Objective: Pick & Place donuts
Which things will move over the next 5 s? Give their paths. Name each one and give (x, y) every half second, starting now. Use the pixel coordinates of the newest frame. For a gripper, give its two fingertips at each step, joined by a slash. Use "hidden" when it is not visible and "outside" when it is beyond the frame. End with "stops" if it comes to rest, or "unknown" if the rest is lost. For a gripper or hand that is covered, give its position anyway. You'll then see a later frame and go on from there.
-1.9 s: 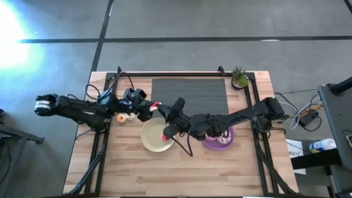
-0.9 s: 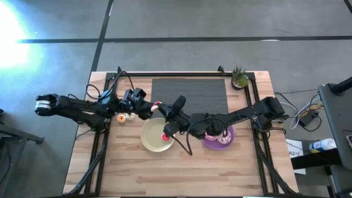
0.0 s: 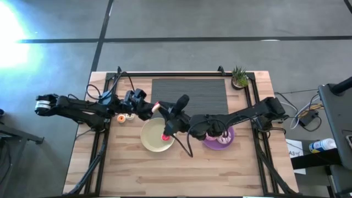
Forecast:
small pink donut: (156, 107) (160, 103) (158, 115) (156, 123) (160, 128) stops
robot's left gripper: (156, 105)/(156, 105) (160, 105)/(160, 105) (159, 115)/(159, 115) (155, 123)/(155, 123) (160, 127)/(160, 128) (155, 125)/(159, 127) (136, 116)/(141, 118) (125, 113)/(130, 114) (127, 115)/(130, 116) (134, 114)/(134, 114) (150, 119)/(150, 119)
robot's right gripper: (158, 108)/(159, 104) (161, 114)/(164, 105) (179, 116)/(184, 107) (182, 113)/(187, 105) (182, 110)/(187, 102) (183, 109)/(188, 102) (185, 104)/(190, 97) stops

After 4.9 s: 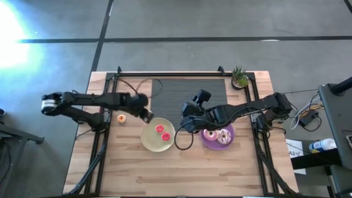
robot's left gripper: (148, 114)/(148, 114) (152, 129)/(153, 130) (149, 127)/(153, 130) (148, 128)/(151, 131) (149, 131)/(152, 133) (149, 131)/(152, 133) (145, 130)/(148, 132) (149, 131)/(152, 134) (153, 133)/(156, 136) (156, 134)/(159, 137) (158, 136)/(158, 136)
robot's right gripper: (184, 105)/(188, 97) (183, 107)/(187, 99) (183, 109)/(187, 101) (169, 125)/(171, 118) (160, 129)/(163, 123) (150, 132)/(153, 126) (155, 132)/(158, 126) (160, 127)/(163, 120) (176, 118)/(180, 112) (182, 119)/(186, 113) (179, 123)/(182, 116)

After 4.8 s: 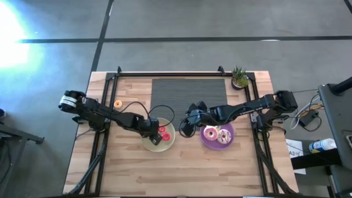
small white donut: hidden (158, 134) (168, 119) (171, 119) (171, 118) (171, 116) (169, 115) (153, 129) hidden hidden hidden
robot's left gripper: (157, 135)/(158, 136) (157, 132)/(157, 132) (167, 116)/(167, 116) (171, 115)/(171, 115) (171, 115)/(171, 115) (171, 111)/(172, 112) (150, 105)/(153, 107) (138, 109)/(141, 112) (135, 105)/(137, 108) (131, 101)/(133, 104) (127, 103)/(130, 106)
robot's right gripper: (181, 120)/(185, 114) (175, 128)/(175, 119) (173, 124)/(171, 116) (174, 124)/(172, 116) (174, 120)/(173, 117) (173, 119)/(173, 118) (171, 116)/(172, 115) (155, 129)/(156, 128) (153, 128)/(153, 128) (154, 129)/(155, 128) (152, 126)/(155, 121)

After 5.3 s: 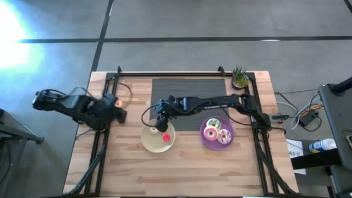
small blue donut with orange underside: hidden hidden hidden hidden hidden (146, 123) (149, 126) (154, 129) (156, 127) (157, 129) (158, 131)
robot's left gripper: (123, 110)/(127, 112) (121, 121)/(125, 124) (122, 120)/(126, 123) (123, 120)/(125, 122) (127, 116)/(127, 116) (144, 125)/(144, 125) (146, 129)/(146, 129) (153, 130)/(153, 130) (156, 128)/(156, 128) (157, 127)/(157, 127) (157, 120)/(158, 123)
robot's right gripper: (157, 119)/(160, 113) (158, 114)/(162, 109) (159, 115)/(162, 109) (159, 115)/(162, 110) (159, 116)/(161, 111) (160, 118)/(161, 113) (157, 129)/(155, 120) (158, 129)/(155, 119) (159, 128)/(158, 121) (160, 127)/(159, 126) (162, 127)/(162, 127)

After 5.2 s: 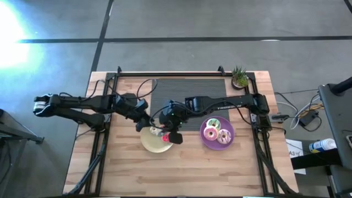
small blue donut with orange underside: (159, 132) (161, 141) hidden (158, 141) stops
small yellow-orange donut: hidden (118, 104) (118, 104) (118, 104) hidden hidden hidden hidden hidden (146, 117) (150, 126)
robot's left gripper: (154, 121)/(155, 124) (143, 124)/(144, 128) (139, 128)/(140, 132) (136, 125)/(138, 130) (121, 107)/(125, 109) (118, 103)/(123, 106) (119, 106)/(123, 108) (121, 104)/(121, 104) (145, 100)/(145, 100) (144, 120)/(144, 120) (146, 132)/(146, 132)
robot's right gripper: (163, 131)/(163, 131) (162, 143)/(162, 142) (158, 144)/(160, 142) (160, 142)/(163, 138) (161, 122)/(164, 117) (162, 121)/(166, 116) (162, 119)/(166, 114) (162, 119)/(164, 114) (162, 123)/(163, 118) (158, 125)/(157, 117) (157, 131)/(154, 121)

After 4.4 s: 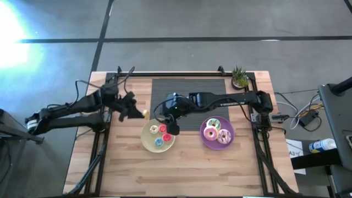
small yellow-orange donut: (146, 115) (149, 124) (153, 134) (155, 132) (157, 129) (160, 128) (159, 123) stops
robot's left gripper: (144, 116)/(144, 116) (145, 131)/(145, 131) (152, 135)/(152, 135) (154, 134)/(154, 134) (156, 129)/(156, 129) (155, 121)/(156, 123) stops
robot's right gripper: (160, 122)/(160, 116) (157, 130)/(155, 120) (157, 134)/(154, 125) (157, 135)/(155, 129) (159, 132)/(159, 132) (162, 125)/(162, 125) (161, 121)/(161, 121) (161, 120)/(161, 120) (160, 121)/(160, 120) (160, 121)/(160, 121) (159, 125)/(161, 119)

